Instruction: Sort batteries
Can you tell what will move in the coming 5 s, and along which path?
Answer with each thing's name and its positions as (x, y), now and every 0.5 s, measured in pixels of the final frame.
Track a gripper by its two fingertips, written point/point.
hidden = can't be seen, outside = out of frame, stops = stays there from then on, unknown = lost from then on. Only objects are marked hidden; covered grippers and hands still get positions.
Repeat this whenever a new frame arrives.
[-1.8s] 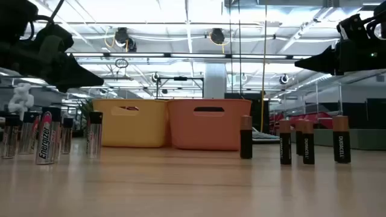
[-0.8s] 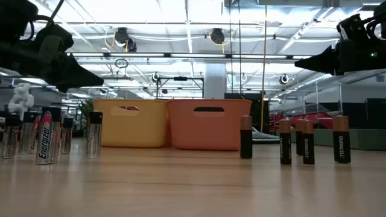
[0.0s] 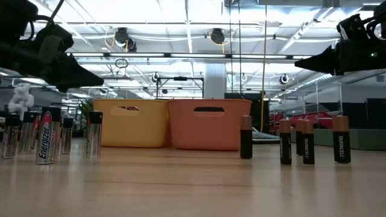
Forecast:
robot's left gripper: (102, 84)/(102, 84) (102, 84)/(102, 84) (102, 84)/(102, 83) (106, 70)/(106, 70) (106, 69)/(106, 68) (106, 67)/(107, 66) (109, 38)/(109, 37) (111, 33)/(111, 31) (119, 41)/(119, 40) (114, 49)/(114, 47) (118, 47)/(118, 41)
robot's right gripper: (296, 64)/(296, 64) (296, 62)/(296, 62) (296, 60)/(296, 60) (296, 60)/(296, 60) (296, 61)/(296, 61) (296, 61)/(296, 61) (297, 64)/(297, 64) (291, 63)/(290, 64) (263, 48)/(263, 49) (243, 34)/(244, 41) (229, 41)/(231, 46)

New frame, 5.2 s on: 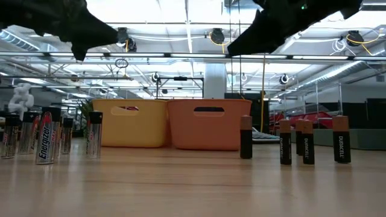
robot's left gripper: (118, 39)/(117, 33) (114, 49)/(113, 44) (116, 54)/(113, 49) (126, 51)/(125, 46) (125, 51)/(123, 45) (125, 52)/(123, 46) (124, 52)/(122, 47) (124, 51)/(120, 45) (123, 56)/(120, 50) stops
robot's right gripper: (230, 48)/(231, 53) (252, 47)/(254, 51) (267, 74)/(268, 77) (282, 84)/(277, 88) (287, 74)/(282, 79) (287, 97)/(280, 98) (294, 111)/(287, 109) (300, 122)/(294, 121) (298, 123)/(292, 124) (302, 125)/(295, 128) (296, 129)/(291, 131)

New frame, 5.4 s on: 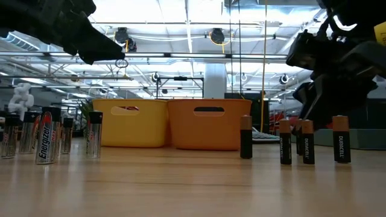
black and copper Duracell battery: (300, 137) (297, 125) (294, 113) (259, 81) (218, 110) hidden hidden hidden hidden hidden hidden
robot's left gripper: (124, 56)/(121, 49) (124, 56)/(121, 49) (124, 57)/(121, 52) (126, 54)/(123, 48) (124, 57)/(121, 51) (124, 57)/(121, 50) (123, 58)/(120, 51) (123, 57)/(120, 51) (123, 58)/(119, 53) (121, 63)/(116, 58) (120, 63)/(115, 58)
robot's right gripper: (299, 133)/(294, 134) (295, 134)/(293, 135) (276, 122)/(275, 122) (252, 75)/(251, 76) (219, 72)/(218, 76) (228, 71)/(226, 76) (258, 62)/(247, 65) (262, 38)/(249, 41) (283, 41)/(268, 44) (309, 57)/(289, 62) (337, 98)/(309, 98)

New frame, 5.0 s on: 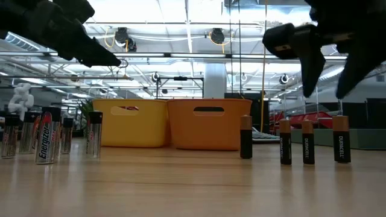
black and copper Duracell battery: (341, 139) (341, 139) (341, 139) (337, 139) (280, 110) hidden hidden hidden hidden hidden hidden
robot's left gripper: (120, 63)/(115, 58) (119, 65)/(113, 61) (118, 67)/(112, 63) (118, 68)/(112, 63) (118, 68)/(113, 62) (117, 69)/(113, 62) (113, 75)/(108, 69) (111, 77)/(104, 71) stops
robot's right gripper: (337, 98)/(309, 98) (352, 123)/(321, 121) (352, 152)/(326, 149) (339, 154)/(333, 154) (276, 115)/(275, 114) (227, 78)/(226, 78) (225, 61)/(220, 64) (252, 52)/(230, 58) (252, 89)/(230, 90) (253, 113)/(230, 113) (258, 142)/(235, 140)

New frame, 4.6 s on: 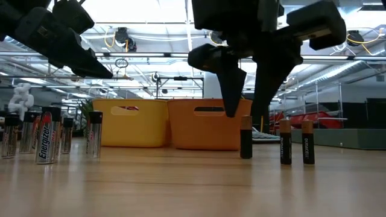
black and copper Duracell battery: (246, 137) (246, 137) (216, 115) hidden hidden hidden hidden hidden hidden hidden hidden
robot's left gripper: (112, 76)/(105, 71) (112, 76)/(106, 70) (112, 76)/(106, 70) (111, 76)/(105, 69) (118, 48)/(115, 44) (71, 51)/(58, 41) (30, 63)/(12, 53) (40, 96)/(26, 92) (50, 106)/(36, 105) (47, 116)/(31, 116) (54, 115)/(39, 115)
robot's right gripper: (255, 118)/(232, 117) (253, 143)/(234, 140) (232, 133)/(228, 133) (213, 75)/(210, 77) (220, 54)/(212, 59) (216, 37)/(211, 40) (220, 44)/(218, 44) (223, 17)/(222, 17) (224, 23)/(223, 24) stops

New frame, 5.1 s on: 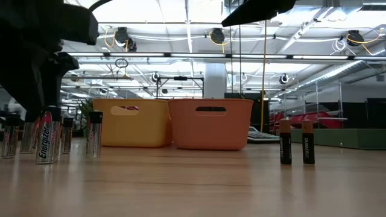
silver Energizer battery: (28, 133) (28, 133) (29, 133) (69, 110) (109, 88) (124, 111) hidden hidden hidden hidden hidden
robot's left gripper: (54, 118)/(40, 118) (46, 130)/(30, 132) (35, 132)/(27, 132) (37, 130)/(31, 131) (114, 69)/(113, 68) (126, 64)/(121, 59) (19, 65)/outside (4, 84)/outside outside outside outside
robot's right gripper: (224, 23)/(223, 24) (224, 23)/(223, 24) (224, 23)/(223, 24) (224, 23)/(223, 24) (224, 23)/(223, 24) (226, 26)/(225, 27) (229, 25)/(227, 27) (233, 15)/(230, 18) (235, 8)/(232, 11) stops

